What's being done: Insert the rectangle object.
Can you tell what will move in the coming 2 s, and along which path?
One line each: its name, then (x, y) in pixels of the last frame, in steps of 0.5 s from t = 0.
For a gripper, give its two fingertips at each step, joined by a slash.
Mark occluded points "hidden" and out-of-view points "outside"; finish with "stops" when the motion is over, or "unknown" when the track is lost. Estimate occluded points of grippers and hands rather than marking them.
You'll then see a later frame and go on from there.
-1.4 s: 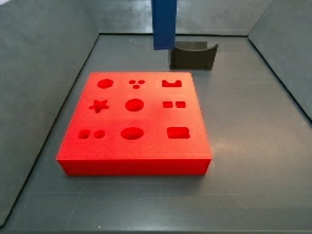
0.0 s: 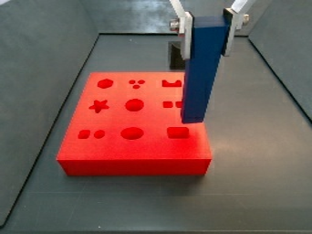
blue rectangular peg: (201, 71) (195, 82) (187, 91) (179, 105) (176, 114)
robot gripper: (188, 59)/(225, 55) (181, 72)/(217, 69) (173, 82)/(207, 80) (166, 95)/(198, 93) (161, 104)/(192, 103)

